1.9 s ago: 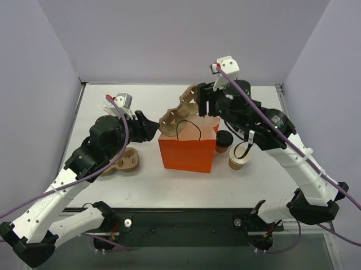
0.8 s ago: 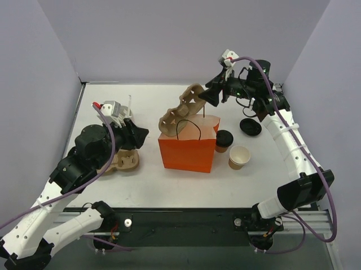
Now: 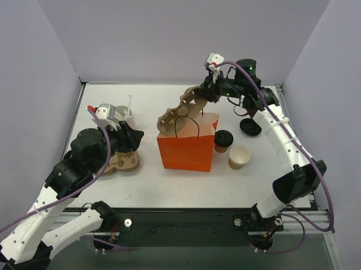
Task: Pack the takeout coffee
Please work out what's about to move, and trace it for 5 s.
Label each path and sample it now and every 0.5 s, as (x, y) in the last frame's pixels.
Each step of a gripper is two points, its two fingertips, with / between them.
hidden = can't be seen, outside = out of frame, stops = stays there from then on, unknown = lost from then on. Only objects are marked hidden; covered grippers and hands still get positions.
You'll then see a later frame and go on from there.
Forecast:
brown pulp cup carrier: (182, 111) (182, 109) (180, 101) (186, 101) (198, 109) (206, 109) (206, 111) (202, 118) (199, 124) (196, 128) (194, 127)
robot's left gripper: (130, 131)/(142, 132) (130, 132)/(143, 133) (131, 133)/(144, 133) (125, 132)/(138, 131) (131, 130)/(143, 128) (143, 127)/(154, 126) (151, 128)/(160, 128) (157, 130)/(164, 131) (162, 130)/(162, 130) (160, 131)/(160, 131) (157, 133)/(160, 134)
robot's right gripper: (195, 91)/(195, 91) (196, 90)/(197, 88) (199, 86)/(199, 86) (208, 92)/(208, 92) (226, 115)/(227, 115) (233, 111)/(234, 112) (231, 113)/(232, 113) (229, 122)/(230, 123) (222, 127)/(223, 127) (221, 130)/(222, 130) (217, 130)/(218, 131)

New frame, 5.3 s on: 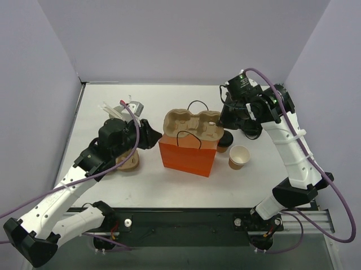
brown pulp cup carrier: (193, 125) (196, 128) (199, 126) (195, 128) (189, 129) (187, 131) (188, 135) (189, 137) stops
robot's left gripper: (155, 133)/(161, 134) (159, 134)/(165, 136) (163, 134)/(163, 134) (155, 131)/(155, 131) (155, 138)/(155, 138) (154, 138)/(154, 138) (154, 139)/(154, 139) (154, 139)/(154, 139) (155, 141)/(155, 141) stops
robot's right gripper: (218, 126)/(219, 126) (220, 129)/(221, 130) (224, 127)/(225, 128) (220, 130)/(221, 130) (213, 130)/(214, 131) (211, 129)/(212, 129) (212, 137)/(213, 138) (214, 138)/(215, 139) (211, 137)/(212, 138) (209, 139)/(210, 139) (209, 144)/(211, 145)

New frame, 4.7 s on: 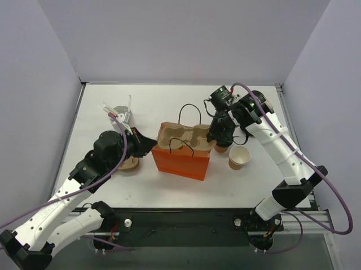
orange paper bag: (183, 151) (183, 151) (182, 151) (182, 151) (182, 153) (181, 153) (181, 152) (182, 152) (181, 153) (179, 156) (179, 158)
robot's left gripper: (156, 141)/(156, 141) (156, 142)/(156, 142) (148, 130)/(154, 130) (161, 125)/(173, 127) (179, 135)/(191, 140) (176, 130)/(190, 134) (174, 124)/(188, 128) (174, 123)/(187, 126) (178, 131)/(191, 135) (177, 134)/(190, 138) (178, 135)/(188, 138)

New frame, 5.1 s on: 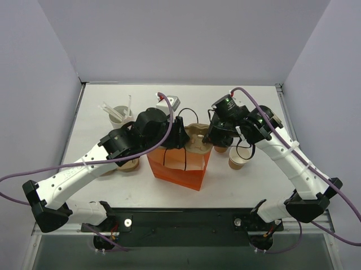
brown pulp cup carrier: (183, 137) (182, 141) (181, 143) (174, 142) (172, 141) (172, 141) (172, 140) (171, 140) (170, 140) (169, 143) (169, 144)
orange paper bag: (179, 159) (177, 160) (175, 161) (171, 161) (169, 163) (168, 164) (167, 163) (166, 163) (167, 161) (165, 165) (165, 165)
robot's left gripper: (179, 135)/(188, 138) (178, 138)/(186, 141) (175, 140)/(184, 143) (169, 140)/(177, 143) (169, 139)/(177, 142) (169, 139)/(177, 141) (168, 138)/(176, 140) (168, 138)/(176, 140) (166, 138)/(174, 141) (167, 141)/(174, 144) (166, 142)/(174, 144)
robot's right gripper: (204, 142)/(207, 143) (209, 144)/(214, 147) (216, 144)/(221, 147) (211, 151)/(216, 154) (198, 157)/(204, 160) (190, 165)/(198, 167) (188, 167)/(197, 169) (189, 163)/(194, 164) (199, 160)/(199, 160) (202, 155)/(202, 155) (200, 156)/(203, 157)

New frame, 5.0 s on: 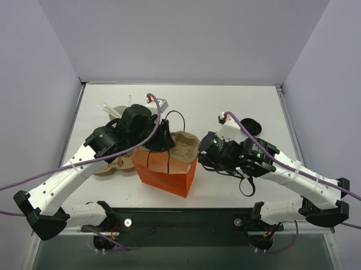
brown pulp cup carrier: (169, 144) (169, 139) (169, 133) (168, 139) (167, 145) (165, 149) (165, 146) (165, 142) (164, 144) (164, 146) (164, 149)
robot's left gripper: (166, 142)/(174, 144) (165, 142)/(173, 144) (165, 133)/(172, 135) (163, 139)/(169, 140) (165, 145)/(170, 145) (163, 150)/(168, 150) (164, 146)/(169, 145) (164, 145)/(167, 143) (164, 146)/(168, 144) (165, 147)/(168, 145) (164, 151)/(167, 149)
robot's right gripper: (200, 156)/(203, 157) (188, 161)/(195, 162) (192, 157)/(198, 158) (204, 151)/(210, 154) (201, 151)/(208, 153) (199, 152)/(206, 154) (200, 148)/(208, 151) (199, 146)/(206, 149) (192, 150)/(199, 153) (192, 155)/(198, 157) (195, 151)/(195, 151)

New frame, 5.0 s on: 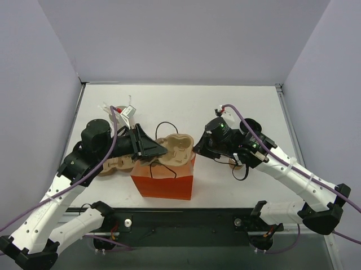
brown pulp cup carrier: (164, 150) (161, 152) (158, 153) (159, 155) (161, 166) (165, 168) hidden hidden hidden hidden hidden
orange paper bag: (164, 171) (163, 171) (162, 170) (162, 169) (164, 168) (166, 167) (175, 153) (175, 152) (177, 146) (179, 152) (180, 150)
robot's left gripper: (164, 151)/(167, 149) (158, 154)/(163, 152) (156, 153)/(161, 152) (157, 155)/(163, 154) (157, 160)/(166, 160) (158, 150)/(168, 151) (144, 138)/(161, 139) (137, 140)/(154, 142) (152, 138)/(152, 138) (153, 130)/(153, 130) (155, 139)/(155, 139)
robot's right gripper: (195, 151)/(195, 151) (195, 150)/(195, 150) (194, 151)/(194, 151) (194, 151)/(194, 151) (194, 150)/(194, 150) (199, 148)/(199, 148) (198, 134)/(206, 135) (199, 142)/(208, 143) (205, 136)/(205, 136) (207, 130)/(207, 130) (204, 131)/(204, 131)

